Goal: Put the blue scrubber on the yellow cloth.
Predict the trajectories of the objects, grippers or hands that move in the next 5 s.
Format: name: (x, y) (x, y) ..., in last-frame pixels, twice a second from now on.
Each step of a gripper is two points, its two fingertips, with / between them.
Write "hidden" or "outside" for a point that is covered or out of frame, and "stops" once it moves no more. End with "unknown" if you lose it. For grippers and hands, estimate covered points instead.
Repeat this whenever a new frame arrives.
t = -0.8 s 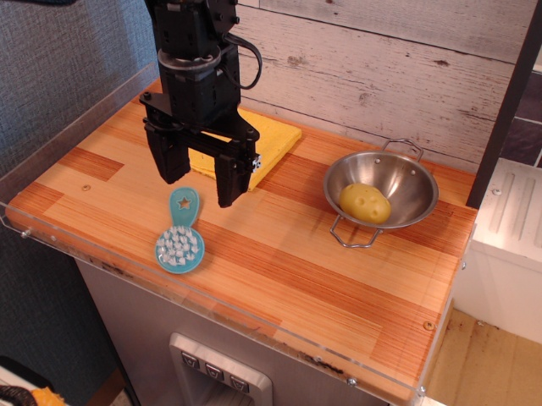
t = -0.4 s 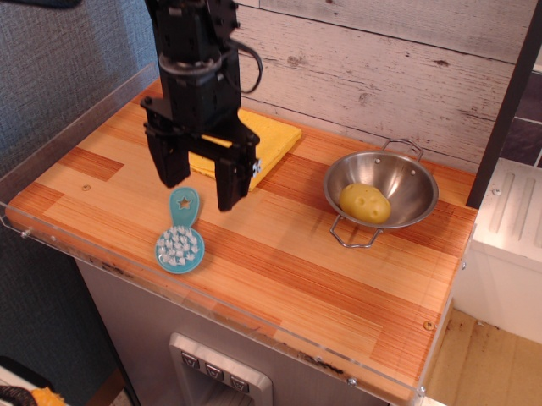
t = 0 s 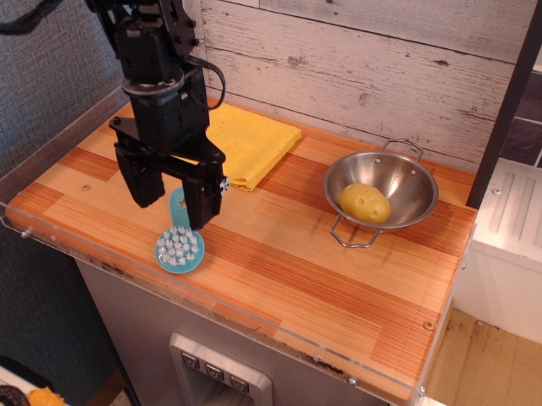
blue scrubber brush: (180, 234) (180, 234) (184, 235) (183, 233) (188, 192) (220, 113) (217, 108) (202, 135) (192, 158) stops
black robot gripper: (149, 202)/(199, 226) (150, 215)/(203, 240) (158, 232)/(210, 257) (157, 244)/(203, 266) (160, 210)/(203, 229) (192, 133)/(232, 151) (191, 128)/(229, 145) (181, 130)/(223, 148) (160, 134)/(209, 153) (140, 155)/(192, 177) (147, 164)/(199, 191)

